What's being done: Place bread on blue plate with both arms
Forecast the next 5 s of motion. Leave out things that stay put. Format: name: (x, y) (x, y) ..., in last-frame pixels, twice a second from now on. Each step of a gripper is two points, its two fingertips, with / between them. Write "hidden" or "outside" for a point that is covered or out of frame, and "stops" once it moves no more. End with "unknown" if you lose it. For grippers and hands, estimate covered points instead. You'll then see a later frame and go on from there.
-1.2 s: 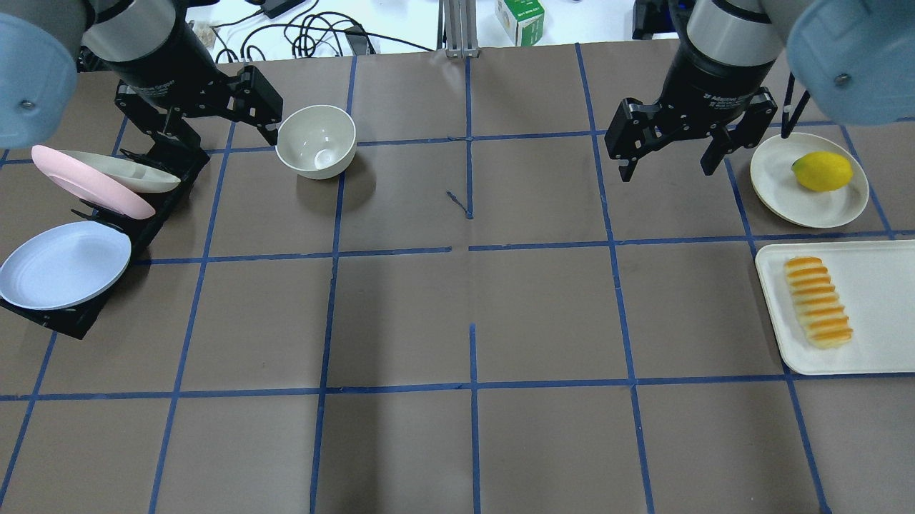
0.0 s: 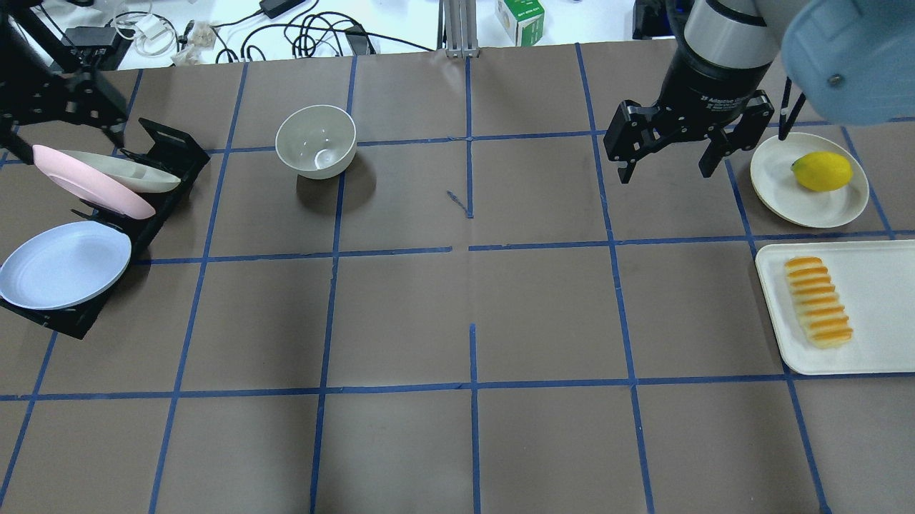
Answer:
blue plate: (64, 266) (64, 266) (64, 266) (64, 266) (64, 266) (60, 270) (46, 280) (40, 272) (152, 224) (301, 201) (426, 217)
ridged golden bread: (818, 301) (818, 301) (818, 301) (818, 301) (818, 301) (818, 301) (823, 281) (798, 247) (742, 227) (690, 226) (648, 234)
robot's left gripper: (36, 159)/(118, 144) outside outside outside/(8, 274) outside/(18, 285) (2, 307)/(6, 304) outside outside (68, 259)/(68, 259) (274, 200)/(274, 200) (393, 230)/(393, 230)
robot's right gripper: (624, 178)/(698, 173) (642, 203)/(710, 196) (723, 254)/(780, 245) (778, 284)/(833, 272) (792, 296)/(842, 282) (794, 299)/(835, 287) (813, 281)/(824, 278) (793, 234)/(800, 233) (738, 214)/(744, 213) (680, 204)/(686, 204) (638, 211)/(645, 211)

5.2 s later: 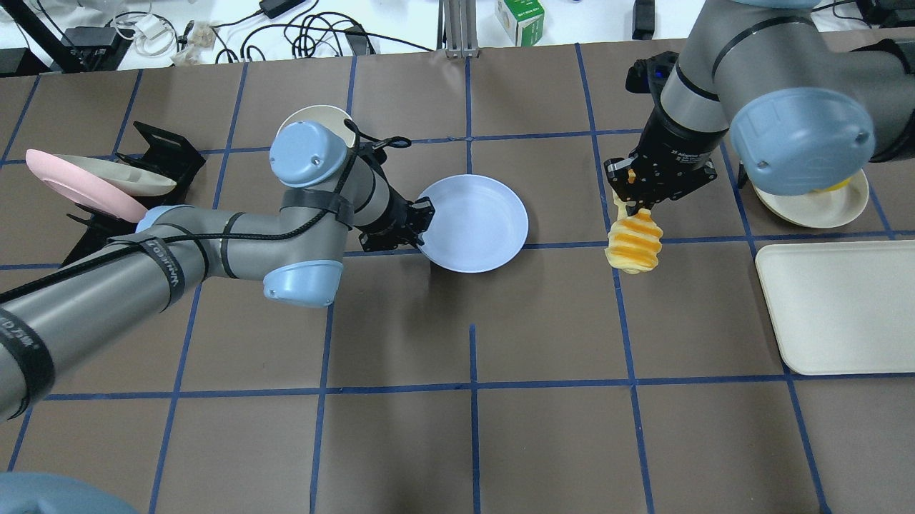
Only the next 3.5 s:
blue plate: (472, 223) (476, 232) (480, 240) stops
ridged golden bread: (633, 237) (579, 249) (527, 258) (495, 248) (478, 253) (487, 244) stops
robot's left gripper: (417, 240)/(417, 240) (415, 253)/(423, 248) (368, 201)/(418, 184) (317, 166)/(385, 161) (270, 170)/(346, 166) (242, 168)/(317, 165) (231, 163)/(305, 161) (230, 162)/(305, 160)
robot's right gripper: (630, 213)/(636, 213) (570, 235)/(577, 234) (526, 235)/(532, 235) (494, 219)/(499, 219) (470, 233)/(482, 233) (457, 227)/(501, 226) (506, 183)/(563, 176) (588, 152)/(656, 143)

